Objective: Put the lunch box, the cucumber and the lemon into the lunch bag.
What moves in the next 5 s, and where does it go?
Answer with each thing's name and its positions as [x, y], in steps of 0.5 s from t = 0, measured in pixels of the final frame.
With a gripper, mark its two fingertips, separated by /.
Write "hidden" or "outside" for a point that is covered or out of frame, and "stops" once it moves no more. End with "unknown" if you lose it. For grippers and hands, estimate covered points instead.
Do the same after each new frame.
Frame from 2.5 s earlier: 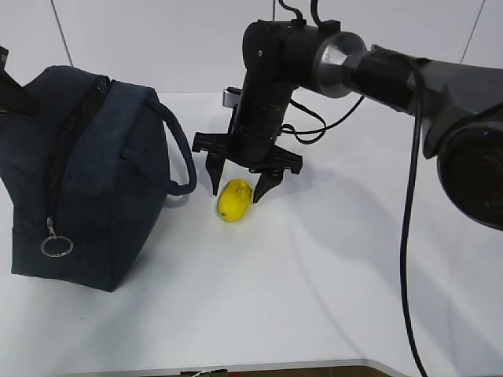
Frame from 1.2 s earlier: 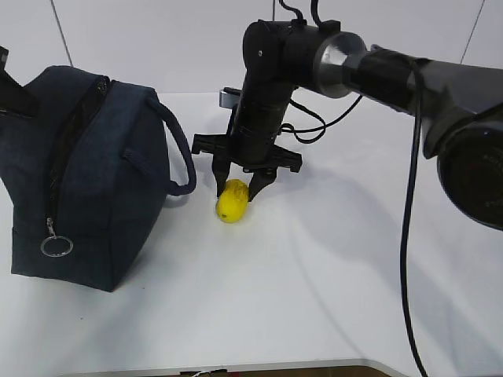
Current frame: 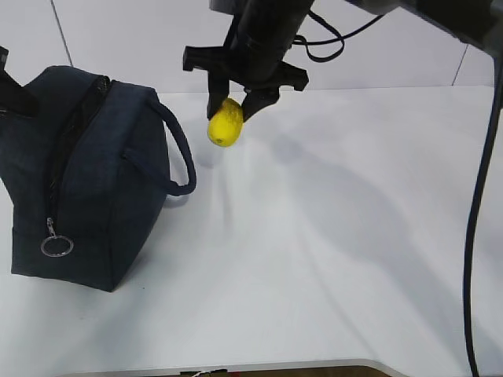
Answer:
yellow lemon: [225, 123] [135, 81] [91, 91] [94, 120] [86, 145] [74, 161] stops
robot's left gripper: [33, 108]/[34, 108] [35, 107]/[35, 107] [38, 103]/[38, 103] [41, 99]/[41, 99] [41, 98]/[41, 98] [37, 101]/[37, 101] stops
robot's right gripper: [212, 113]/[238, 116] [125, 53]/[155, 70] [68, 56]/[100, 74] [85, 104]/[114, 115] [82, 109]/[120, 121] [69, 83]/[110, 95] [99, 76]/[139, 83] [128, 76]/[167, 80] [140, 126]/[179, 128] [119, 121]/[158, 129] [131, 136]/[151, 140]

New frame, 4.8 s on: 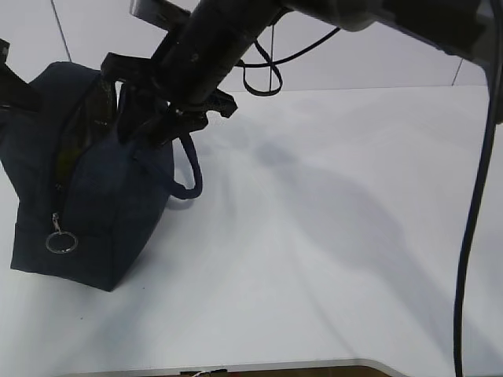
yellow lemon: [70, 162] [82, 162] [118, 156] [165, 145] [210, 139] [229, 152] [244, 157] hidden hidden hidden hidden
navy blue lunch bag: [88, 173] [98, 170] [130, 162] [176, 150] [218, 145] [231, 153] [243, 156] [244, 162] [244, 167] [250, 168] [252, 168]
robot's left gripper: [37, 103]/[37, 103] [37, 103]/[37, 103] [65, 102]/[65, 102] [163, 90]/[163, 90] [178, 73]/[179, 73] [211, 88]/[211, 88] [219, 101]/[219, 101] [211, 110]/[211, 110] [207, 108]/[207, 108] [208, 113]/[208, 113] [208, 113]/[208, 113]
robot's right gripper: [123, 134]/[153, 140] [139, 138]/[145, 139] [193, 122]/[195, 122] [230, 88]/[231, 88] [271, 108]/[272, 108] [289, 131]/[290, 131] [287, 123]/[288, 122] [280, 113]/[281, 113] [272, 117]/[272, 117] [259, 103]/[281, 94] [259, 90]/[284, 79]

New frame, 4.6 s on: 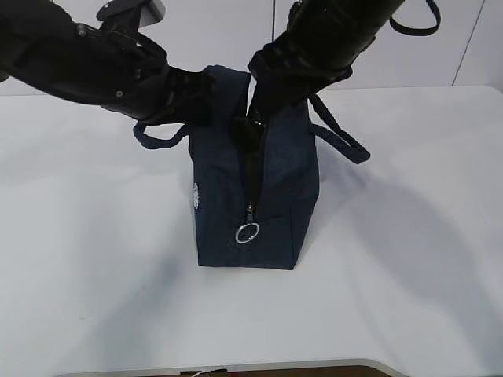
robot's right gripper: [262, 111]/[286, 101] [264, 90]/[289, 78] [268, 187]/[289, 169] [262, 248]/[275, 218] [257, 252]/[273, 226] [255, 264]/[264, 235] [247, 237]/[262, 212] [234, 249]/[248, 224] [229, 266]/[242, 240] [228, 265]/[241, 239] [226, 260]/[238, 238]

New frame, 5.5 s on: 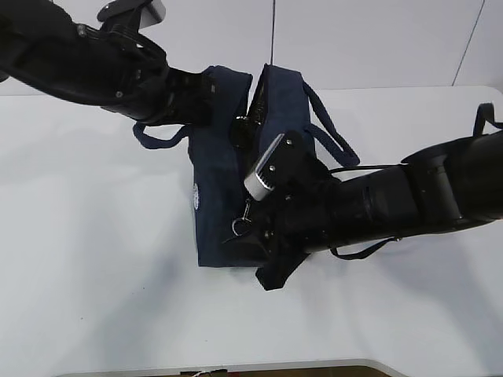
robot's right gripper: [226, 252]/[235, 236] [230, 243]/[237, 232] [234, 237]/[234, 237] [238, 237]/[238, 237] [247, 248]/[247, 247] [251, 236]/[251, 235] [254, 225]/[254, 225] [252, 202]/[253, 201] [263, 163]/[263, 163] [261, 161]/[262, 161] [259, 154]/[259, 154]

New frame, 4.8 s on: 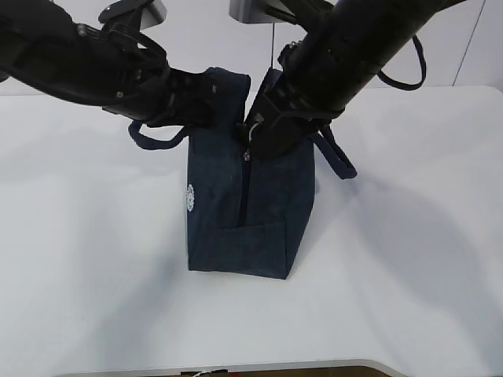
robot's left gripper: [210, 116]/[210, 116] [209, 117]/[214, 116] [190, 122]/[224, 115] [178, 115]/[211, 108] [176, 161]/[207, 155] [200, 179]/[227, 172] [214, 181]/[223, 179] [217, 181]/[217, 181] [216, 183]/[217, 183] [213, 183]/[213, 183] [211, 179]/[211, 179]
robot's right gripper: [258, 152]/[258, 152] [258, 160]/[258, 160] [260, 162]/[261, 162] [259, 158]/[260, 158] [259, 155]/[259, 155] [259, 155]/[259, 154] [259, 154]/[260, 154] [260, 151]/[260, 151] [263, 127]/[263, 127] [252, 108]/[252, 108] [263, 93]/[263, 93]

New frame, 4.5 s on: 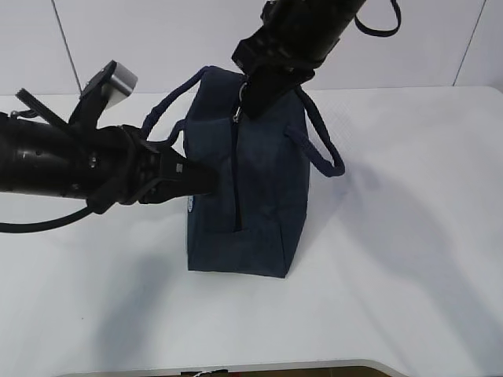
navy blue lunch bag: [246, 170] [245, 170] [244, 169] [244, 168] [244, 168] [245, 168] [245, 169] [245, 170] [233, 163] [209, 147] [203, 148]
robot's left gripper: [213, 183]/[213, 183] [211, 179]/[211, 179] [211, 180]/[211, 179] [211, 181]/[211, 181] [210, 182]/[211, 182] [210, 184]/[211, 184] [210, 187]/[210, 187] [210, 190]/[210, 190] [190, 179]/[190, 179] [137, 148]/[137, 148] [125, 146]/[126, 146]
robot's right gripper: [252, 108]/[252, 108] [262, 94]/[263, 94] [253, 80]/[253, 81] [243, 71]/[243, 71] [256, 60]/[256, 60] [252, 47]/[253, 48] [262, 54]/[263, 55] [266, 73]/[266, 74] [265, 41]/[265, 41] [272, 45]/[273, 45] [277, 51]/[277, 51]

